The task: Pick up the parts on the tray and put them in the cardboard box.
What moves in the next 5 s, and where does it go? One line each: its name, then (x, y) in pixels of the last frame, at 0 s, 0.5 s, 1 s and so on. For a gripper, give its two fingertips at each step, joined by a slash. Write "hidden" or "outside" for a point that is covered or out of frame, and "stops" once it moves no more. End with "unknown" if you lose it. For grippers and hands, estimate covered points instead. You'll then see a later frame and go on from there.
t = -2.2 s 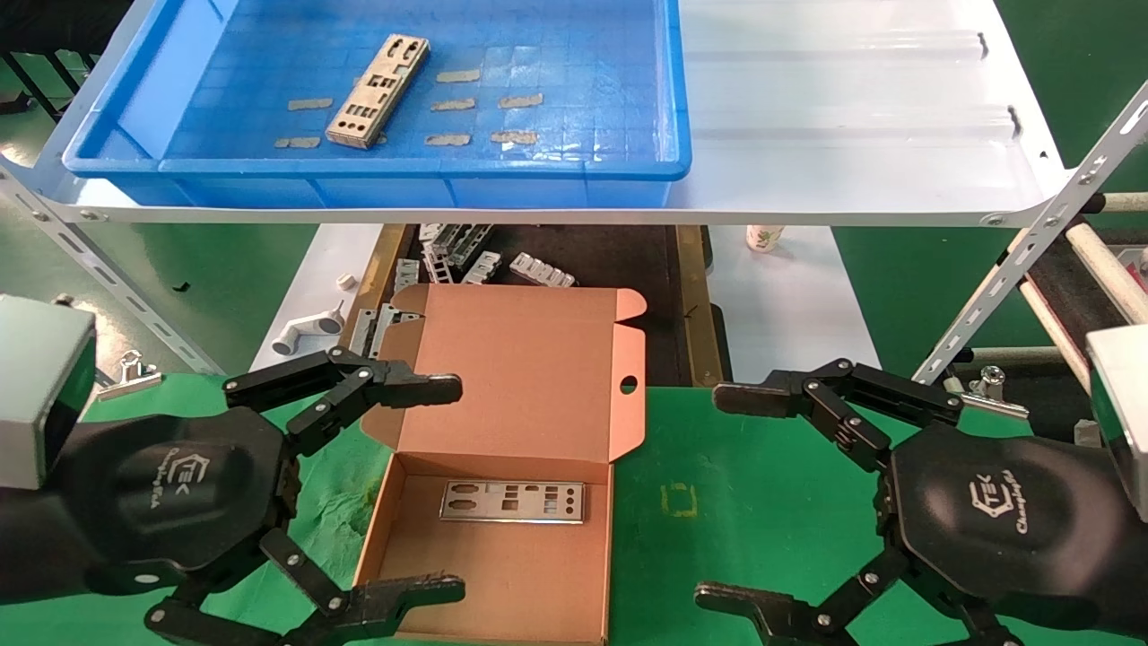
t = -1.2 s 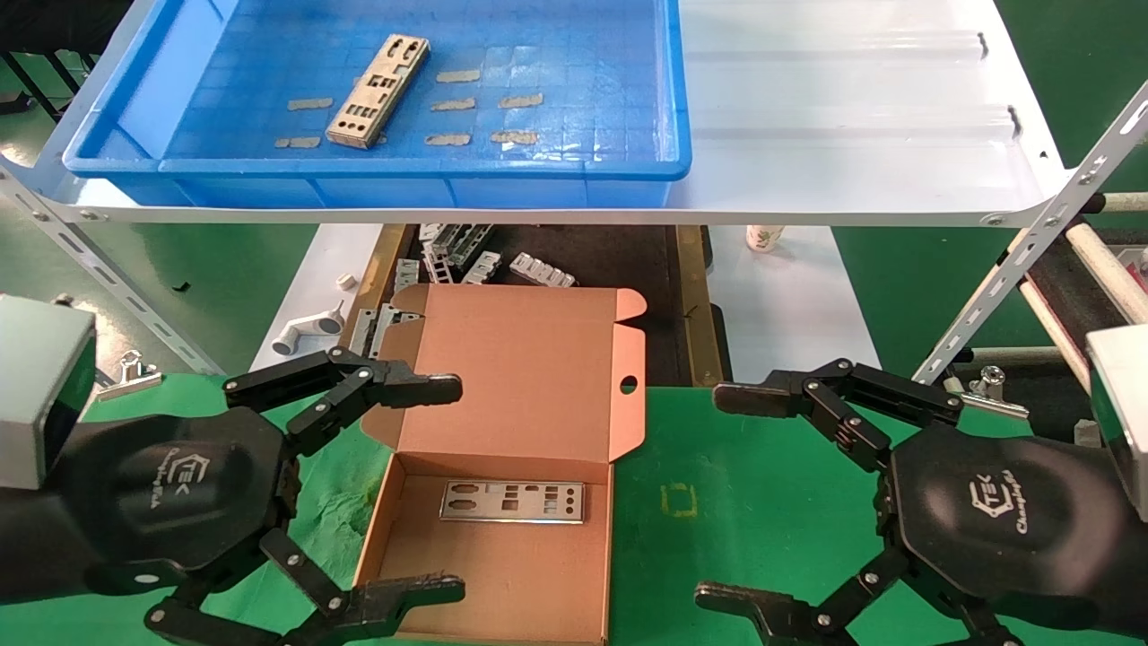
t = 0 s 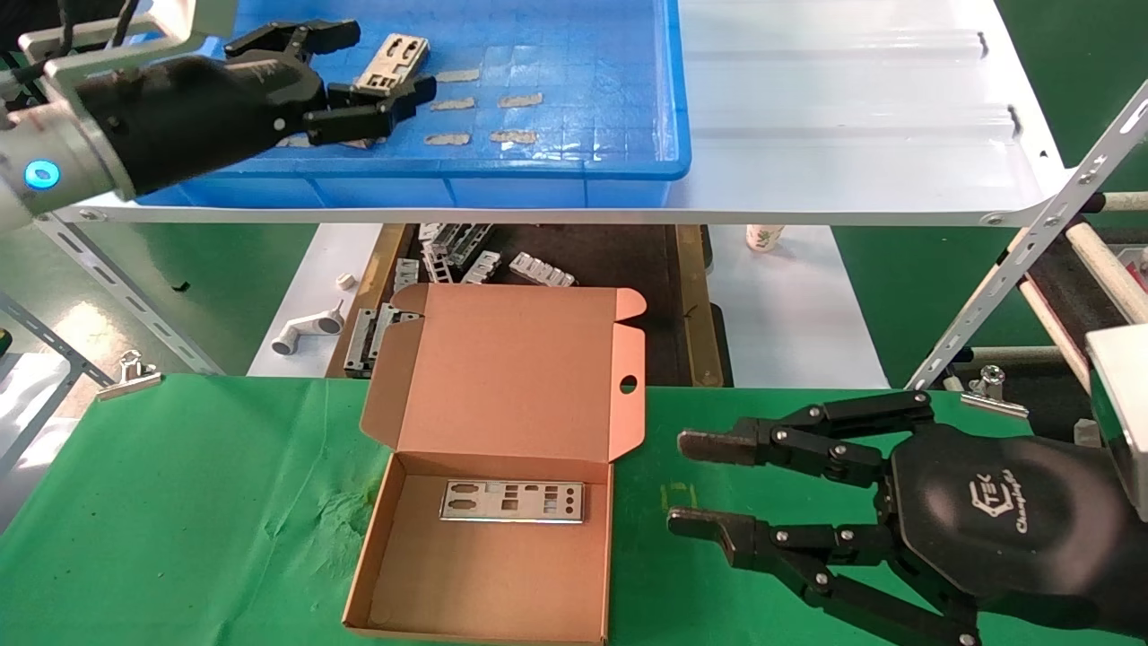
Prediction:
left gripper: (359, 30)/(434, 86) (337, 41)/(416, 81) (343, 50)/(422, 84) (348, 57)/(419, 86) (367, 60)/(411, 78) (373, 55)/(401, 66) (374, 48)/(391, 53) (369, 38)/(390, 48) (352, 36)/(400, 58) (344, 42)/(405, 68) (346, 49)/(405, 72)
right gripper: (680, 443)/(669, 520) (674, 470)/(673, 488) stops

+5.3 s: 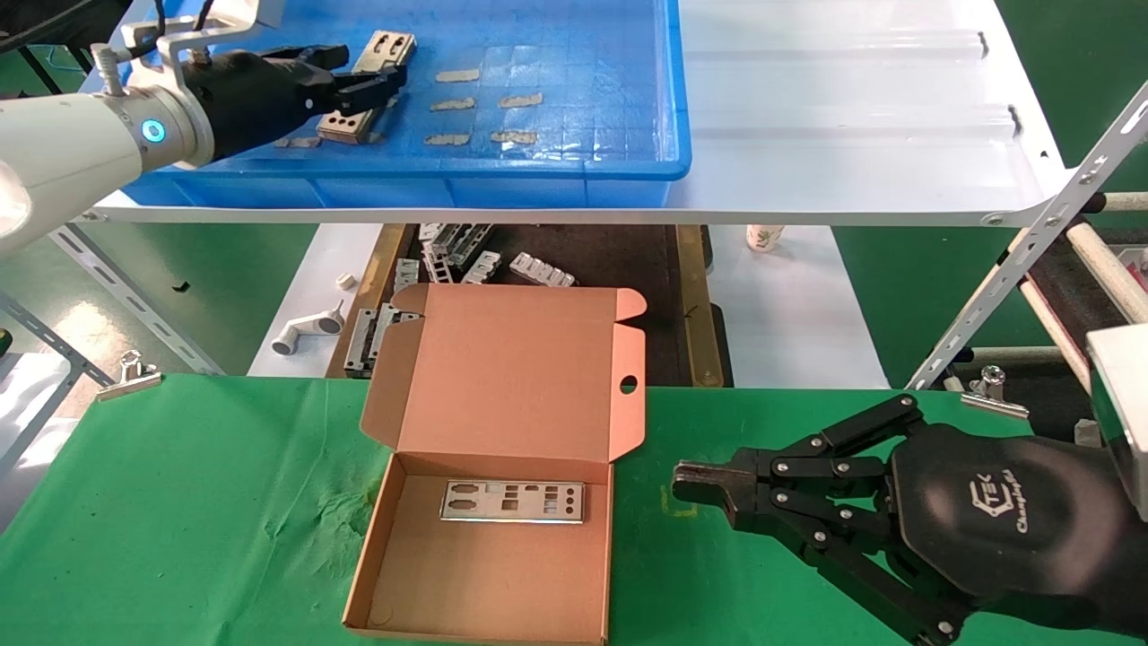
silver metal I/O plate: (366, 84) (366, 81) (361, 43) (396, 9) (495, 95) (475, 398) (495, 560) (505, 513) (507, 492) stops
left gripper: (348, 54)/(405, 75) (359, 54)/(400, 70) (353, 16)/(396, 30) (389, 0)/(430, 0) (500, 61)/(517, 131) (509, 368)/(500, 436) (533, 534)/(516, 597) (532, 491)/(529, 539) (531, 463)/(531, 513) (533, 439)/(533, 511) (536, 402)/(537, 506)

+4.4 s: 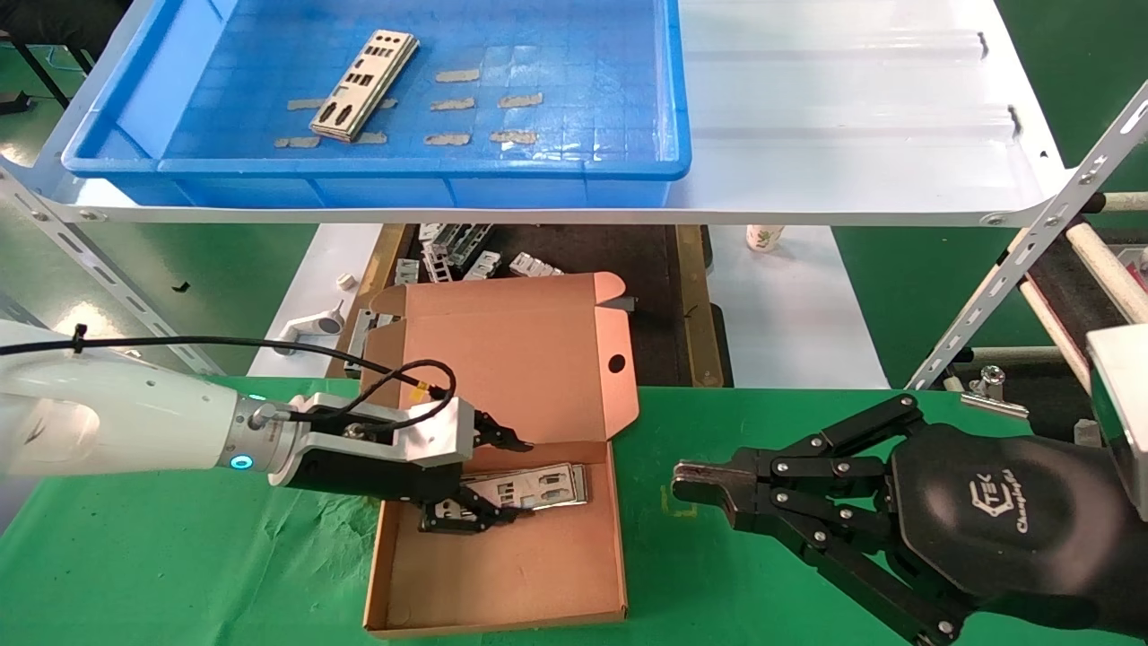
left gripper: (533, 447)/(533, 511) (536, 406)/(536, 508) (532, 386)/(541, 499) (517, 373)/(531, 501) (495, 363)/(509, 510) (470, 382)/(476, 568) (457, 391)/(459, 601) (459, 388)/(463, 589) stops
right gripper: (674, 472)/(673, 486) (674, 472)/(673, 486) (676, 467)/(671, 493) (685, 447)/(676, 520) (699, 417)/(684, 561) (711, 400)/(693, 587) stops

